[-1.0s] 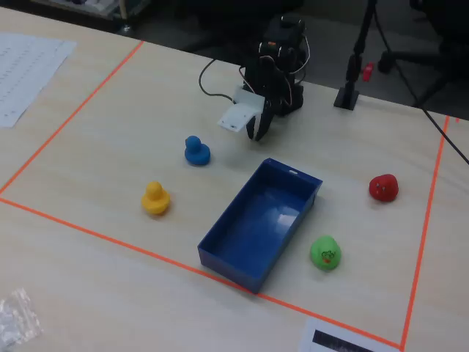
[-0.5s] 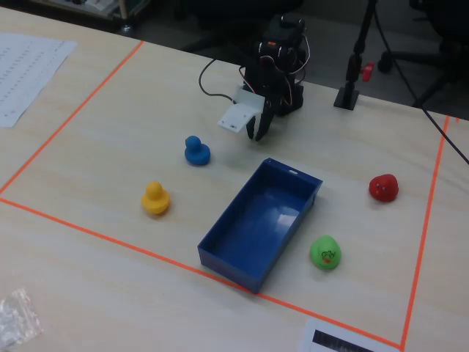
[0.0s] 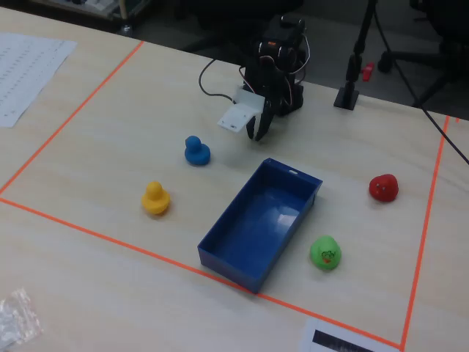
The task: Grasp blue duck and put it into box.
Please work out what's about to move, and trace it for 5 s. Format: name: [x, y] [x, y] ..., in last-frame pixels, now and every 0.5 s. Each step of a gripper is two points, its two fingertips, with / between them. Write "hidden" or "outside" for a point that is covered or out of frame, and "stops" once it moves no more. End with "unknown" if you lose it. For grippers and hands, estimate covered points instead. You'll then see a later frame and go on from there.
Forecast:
blue duck: [197, 151] [197, 151] [197, 151] [197, 151] [197, 151] [197, 151] [197, 151] [197, 151] [201, 149] [236, 161] [276, 194]
gripper: [253, 140]/[254, 140] [253, 140]/[254, 140] [253, 140]/[254, 140] [252, 140]/[256, 141] [173, 113]/[186, 128] [181, 134]/[194, 150] [187, 143]/[200, 159] [185, 148]/[197, 163] [184, 148]/[187, 151] [239, 152]/[240, 155] [259, 214]/[264, 220]

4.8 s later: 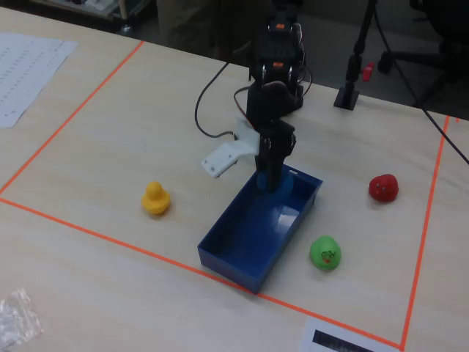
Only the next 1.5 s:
blue duck: [276, 183] [276, 211] [276, 229] [276, 229]
gripper: [265, 187]/[268, 189] [239, 202]/[250, 216] [236, 140]/[236, 140] [248, 142]/[248, 142]

